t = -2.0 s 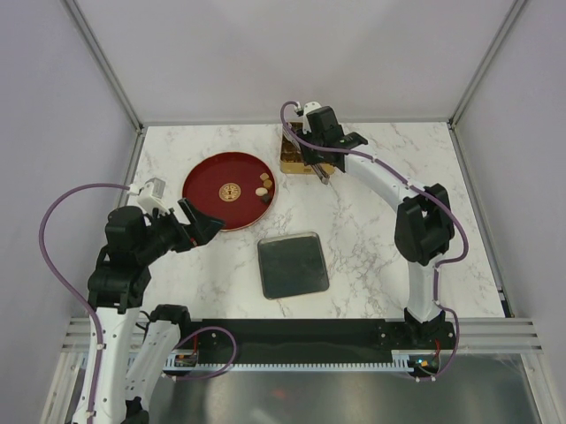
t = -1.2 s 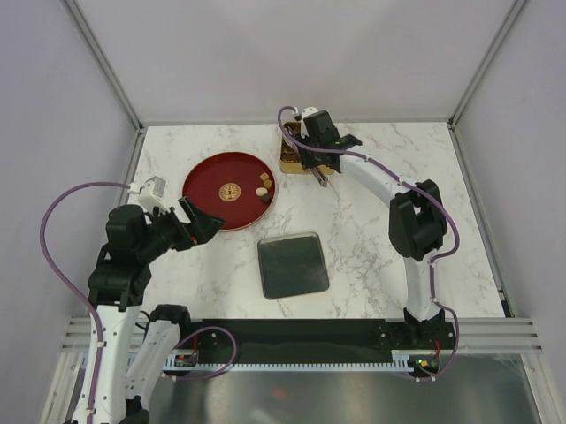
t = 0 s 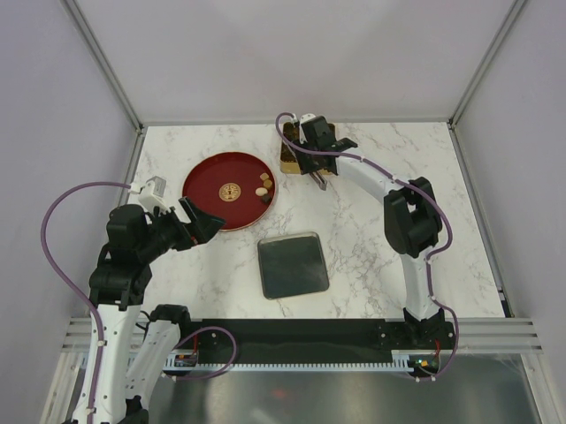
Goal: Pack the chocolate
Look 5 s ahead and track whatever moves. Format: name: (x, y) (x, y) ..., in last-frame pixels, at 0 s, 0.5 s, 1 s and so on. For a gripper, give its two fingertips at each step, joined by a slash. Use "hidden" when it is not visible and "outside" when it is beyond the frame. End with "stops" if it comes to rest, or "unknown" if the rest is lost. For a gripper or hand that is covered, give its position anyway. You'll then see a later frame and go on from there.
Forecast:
metal tongs: (306, 164) (296, 158) (289, 185) (288, 202) (286, 201) (283, 199) (287, 179) (297, 162) (304, 157) (304, 163) (300, 164)
dark square chocolate: (266, 199) (266, 199) (266, 199) (266, 199) (266, 198) (262, 195) (265, 171) (279, 150) (287, 145) (288, 152) hidden
robot's right gripper: (302, 168)/(312, 164) (292, 163)/(302, 158) (284, 199)/(293, 192) (285, 208)/(294, 201) (284, 207)/(292, 200) (281, 206)/(288, 200) (279, 187)/(285, 182) (303, 161)/(310, 158) (302, 163)/(310, 159) (302, 169)/(311, 165) (301, 168)/(311, 163)

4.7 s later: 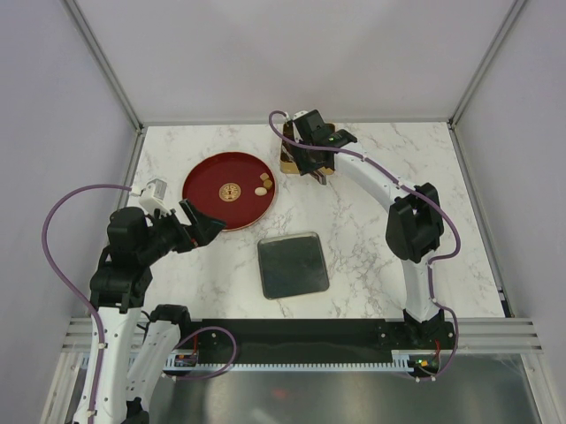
metal tongs: (304, 163) (297, 166) (284, 182) (281, 193) (282, 198) (280, 199) (277, 199) (277, 195) (299, 172) (313, 163) (317, 164)
white oval chocolate: (261, 191) (261, 191) (261, 191) (261, 191) (261, 191) (258, 190) (254, 189) (253, 185) (277, 158) (295, 149) (301, 151)
robot's right gripper: (301, 169)/(311, 165) (300, 164)/(310, 160) (278, 191)/(286, 183) (280, 198)/(289, 191) (282, 205)/(290, 197) (278, 206)/(287, 199) (276, 205)/(283, 199) (274, 202)/(280, 196) (299, 173)/(306, 169) (314, 170)/(322, 166) (318, 170)/(326, 166)

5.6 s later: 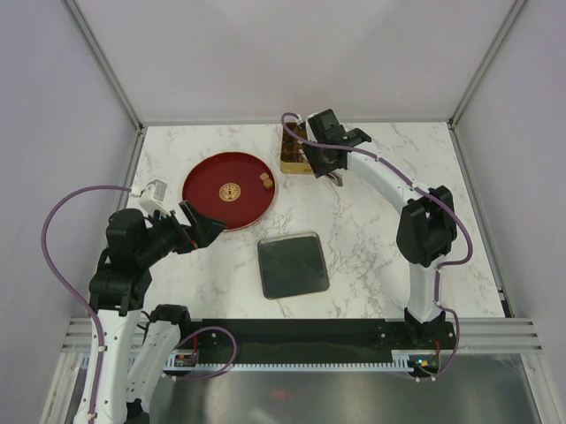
metal tongs: (317, 164) (316, 157) (289, 182) (286, 190) (284, 194) (280, 191) (281, 191) (278, 186) (278, 191) (278, 193) (285, 182)
robot's right gripper: (317, 172)/(327, 167) (313, 164)/(323, 159) (286, 190)/(295, 183) (282, 196)/(292, 188) (282, 204)/(292, 197) (277, 202)/(288, 195) (278, 200)/(289, 194) (277, 200)/(288, 193) (278, 202)/(288, 196) (276, 204)/(285, 198) (282, 187)/(290, 183)

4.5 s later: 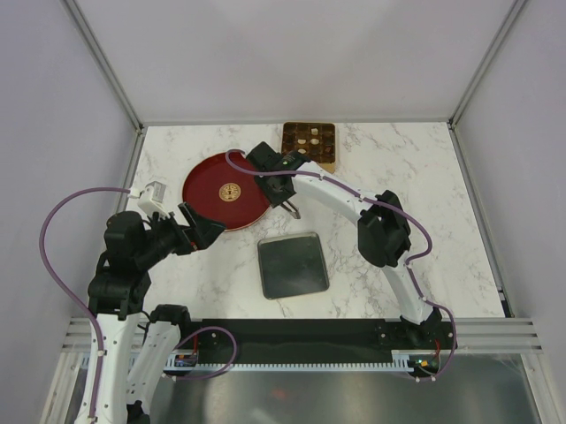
metal tongs: (278, 193) (288, 181) (322, 164) (324, 165) (324, 166) (325, 167) (325, 165) (337, 160) (378, 177) (385, 195) (387, 203)
robot's right gripper: (277, 204)/(284, 198) (284, 184)/(291, 180) (323, 174)/(331, 171) (324, 174)/(332, 171) (323, 177)/(333, 174) (323, 177)/(333, 173) (323, 177)/(334, 173) (332, 164)/(344, 160) (371, 192)/(382, 191) (377, 202)/(394, 200) (372, 211)/(397, 208)

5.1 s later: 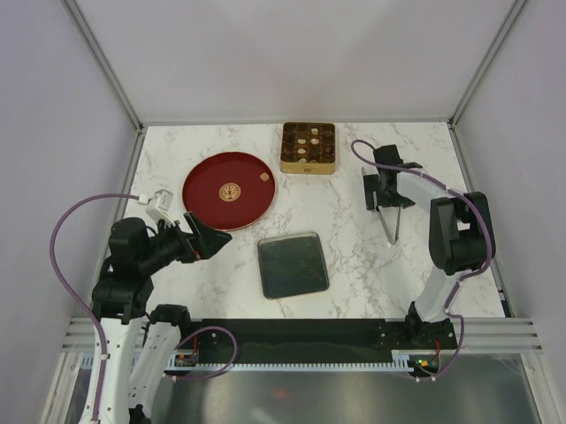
square tin lid with bear print: (293, 265) (293, 265) (293, 265) (293, 265) (296, 262) (296, 247) (294, 239) (297, 236) (302, 230) (301, 208) (303, 188)
robot's left gripper: (209, 238)/(229, 235) (210, 240)/(230, 236) (214, 245)/(233, 239) (238, 251)/(259, 247) (237, 246)/(259, 243) (249, 253)/(269, 250) (255, 249)/(273, 246) (264, 243)/(269, 242) (274, 234)/(275, 233) (268, 208)/(269, 209) (276, 189)/(278, 190)
robot's right gripper: (376, 210)/(403, 207) (374, 191)/(401, 192) (331, 238)/(345, 235) (317, 254)/(330, 250) (321, 245)/(327, 244) (325, 232)/(325, 232) (322, 219)/(322, 219) (322, 219)/(322, 219) (324, 204)/(342, 203) (341, 172)/(348, 186) (340, 161)/(347, 177)

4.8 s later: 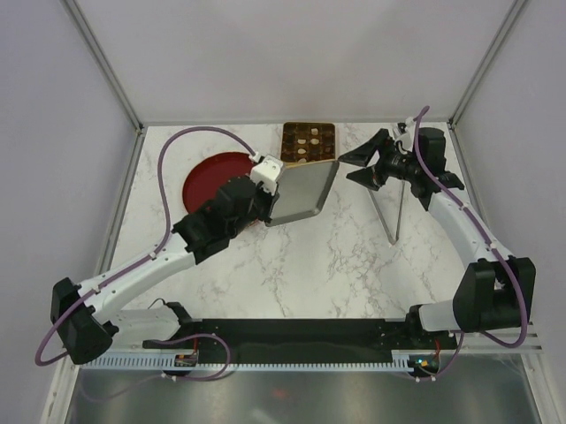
square tin lid with bear print: (301, 193) (309, 179) (310, 178) (311, 181) (312, 185) (310, 184) (311, 159) (309, 133) (309, 134) (311, 136) (310, 131)
robot's left gripper: (275, 193)/(277, 194) (285, 189)/(287, 190) (284, 187)/(286, 188) (286, 188)/(287, 190) (291, 194)/(293, 195) (292, 197)/(301, 208) (268, 178)/(293, 192) (268, 147)/(282, 145) (275, 146)/(279, 144) (281, 151)/(283, 149) (282, 140)/(285, 138)
robot's right gripper: (340, 159)/(347, 175) (338, 165)/(345, 183) (339, 174)/(345, 191) (339, 165)/(345, 183) (330, 159)/(335, 175) (329, 167)/(329, 167) (332, 144)/(332, 144) (338, 118)/(338, 118) (336, 120)/(335, 122) (334, 122)/(335, 124) (331, 118)/(331, 120)

